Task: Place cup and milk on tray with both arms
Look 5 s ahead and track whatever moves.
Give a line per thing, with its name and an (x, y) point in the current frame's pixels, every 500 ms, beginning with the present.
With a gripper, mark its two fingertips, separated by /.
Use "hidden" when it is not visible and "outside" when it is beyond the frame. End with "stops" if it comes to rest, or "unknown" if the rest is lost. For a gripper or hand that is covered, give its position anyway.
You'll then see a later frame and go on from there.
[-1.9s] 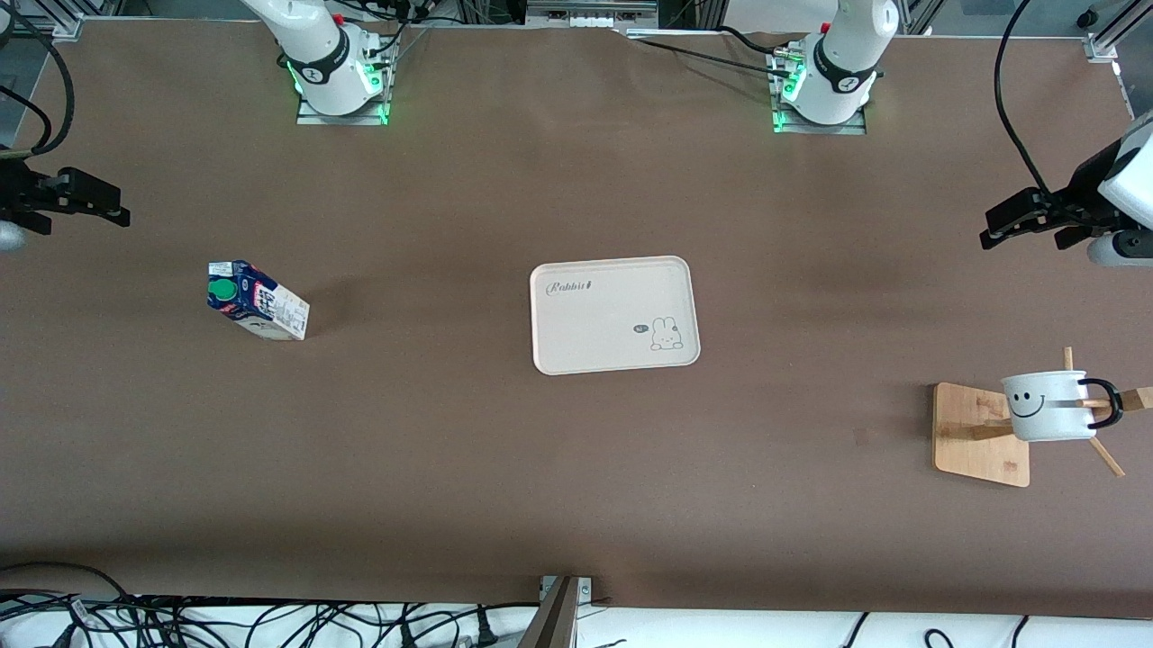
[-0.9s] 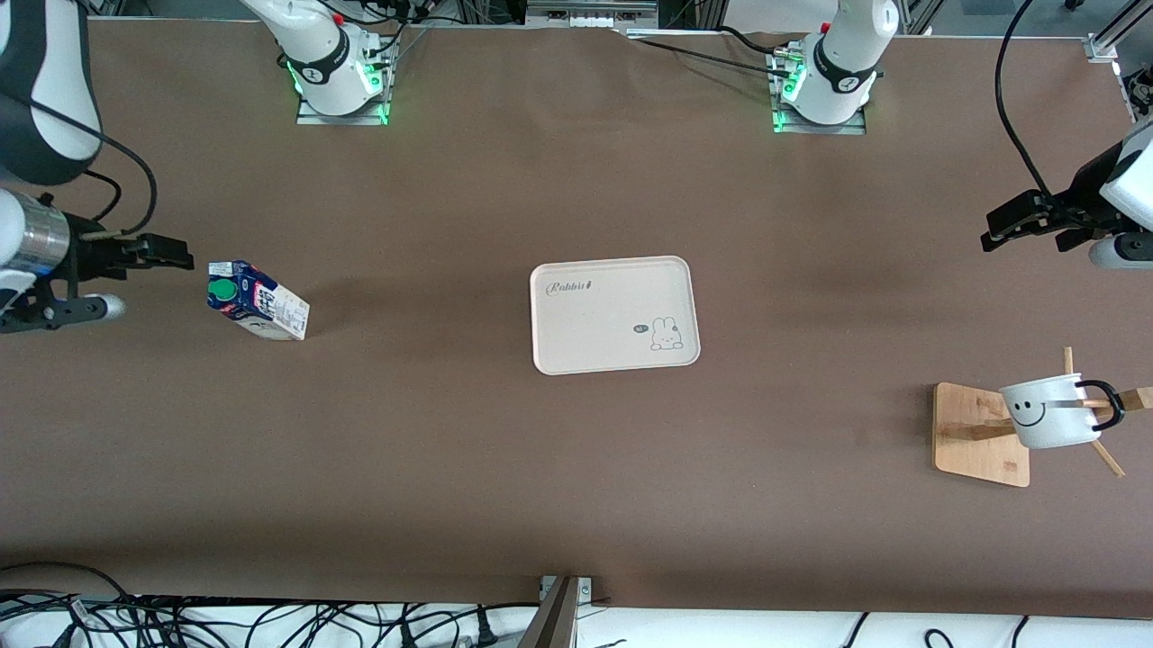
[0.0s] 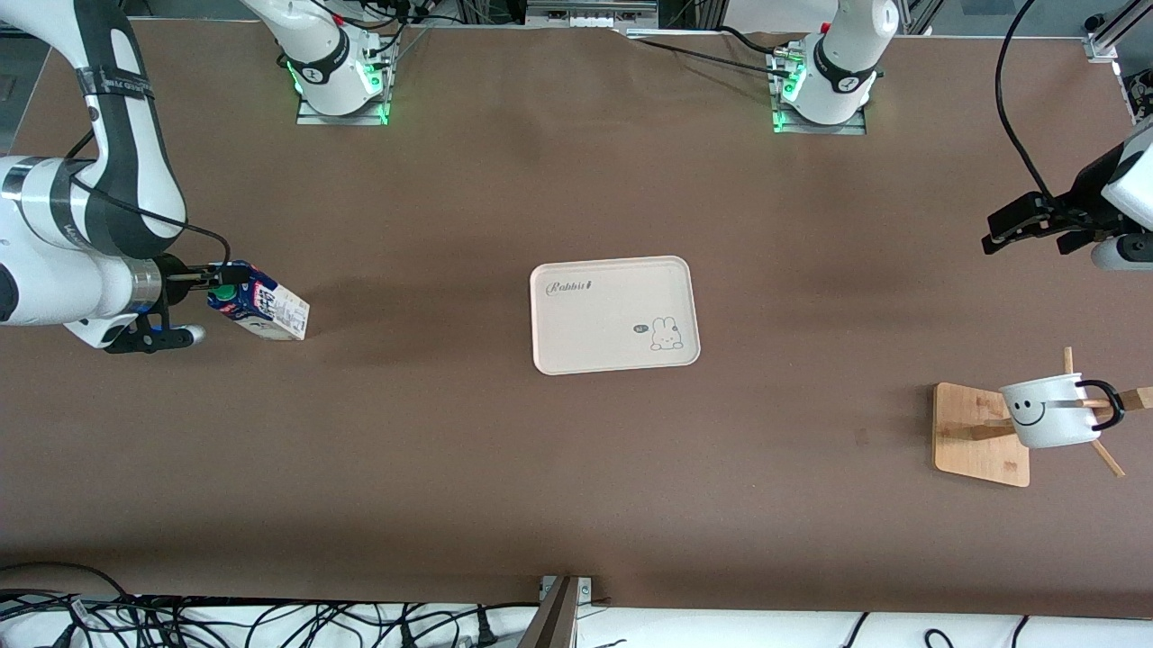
blue and white milk carton: (258, 301) (258, 301) (258, 301) (258, 302) (251, 306) (325, 301) (448, 279) (525, 287) (550, 303) (560, 308) (567, 306)
robot's left gripper: (986, 248)/(1055, 248) (985, 253)/(1054, 254) (980, 267)/(1047, 267) (961, 311)/(1027, 311) (942, 347)/(1006, 349) (935, 354)/(997, 356) (945, 370)/(1010, 373) (956, 388)/(1019, 392) (975, 395)/(1039, 398) (983, 394)/(1053, 397) (984, 385)/(1055, 387)
robot's right gripper: (190, 279)/(243, 275) (193, 278)/(245, 274) (207, 276)/(242, 273) (209, 281)/(240, 277) (194, 288)/(226, 283) (269, 275)/(305, 271) (404, 242)/(440, 236) (490, 258)/(524, 249) (517, 283)/(550, 280) (531, 284)/(563, 283) (544, 286)/(575, 284)

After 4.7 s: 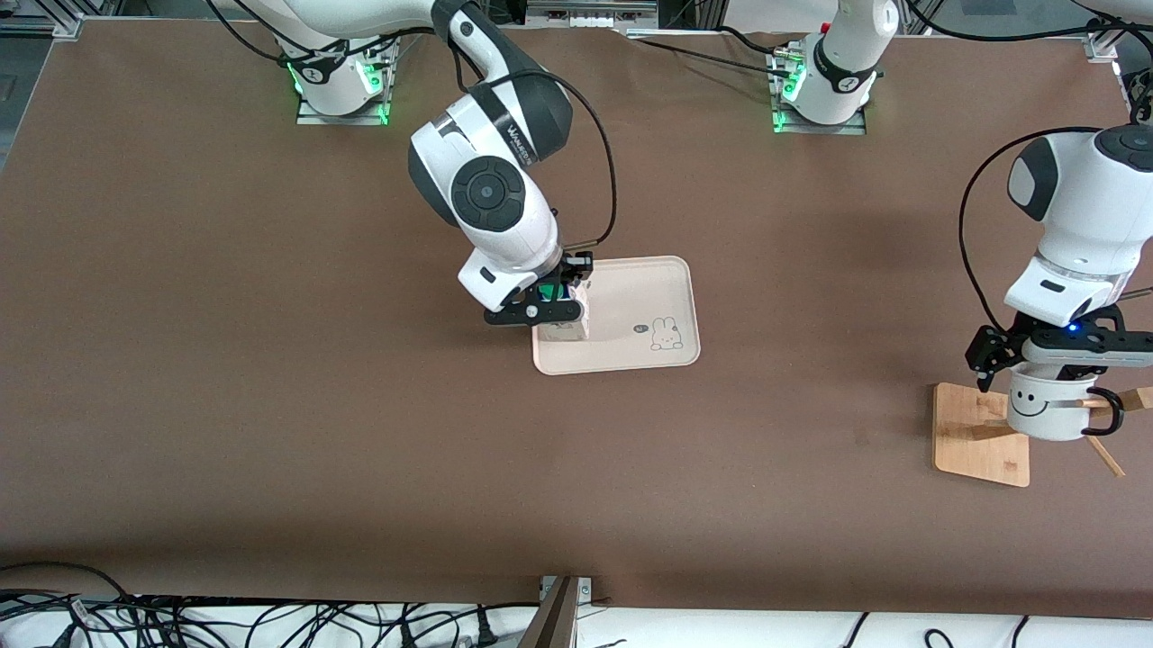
white smiley mug: (1052, 403) (1053, 407) (1056, 412) (1061, 417) (1041, 416) (1012, 408) (938, 376) (815, 326) (721, 302) (687, 297) (679, 294)
robot's left gripper: (984, 390)/(1056, 393) (989, 384)/(1054, 386) (1006, 388)/(1043, 389) (1014, 389)/(1020, 390) (998, 391)/(1004, 391) (969, 380)/(974, 381) (910, 336)/(915, 337) (801, 280)/(806, 282) (712, 263)/(716, 265) (664, 263)/(667, 264) (663, 263)/(666, 265)
robot's right gripper: (536, 283)/(568, 282) (546, 286)/(577, 284) (543, 287)/(579, 284) (522, 275)/(581, 279) (339, 267)/(405, 275) (165, 274)/(229, 281) (85, 264)/(145, 278) (42, 244)/(110, 260) (54, 204)/(122, 218) (58, 206)/(128, 214) (43, 209)/(119, 214)

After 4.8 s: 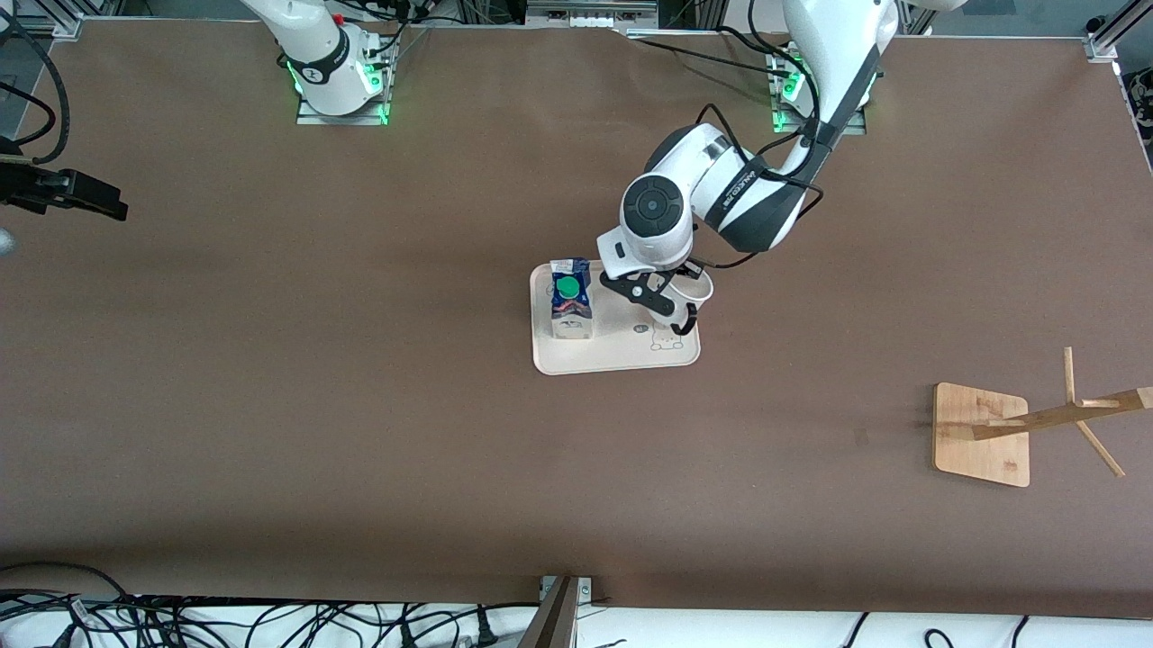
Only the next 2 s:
robot's left gripper: (664, 264)/(668, 266) (661, 261)/(664, 262) (657, 259)/(667, 264) (650, 261)/(676, 272) (726, 282)/(785, 294)
robot's right gripper: (47, 206)/(121, 213) (44, 223)/(121, 227) (57, 230)/(130, 232) stops

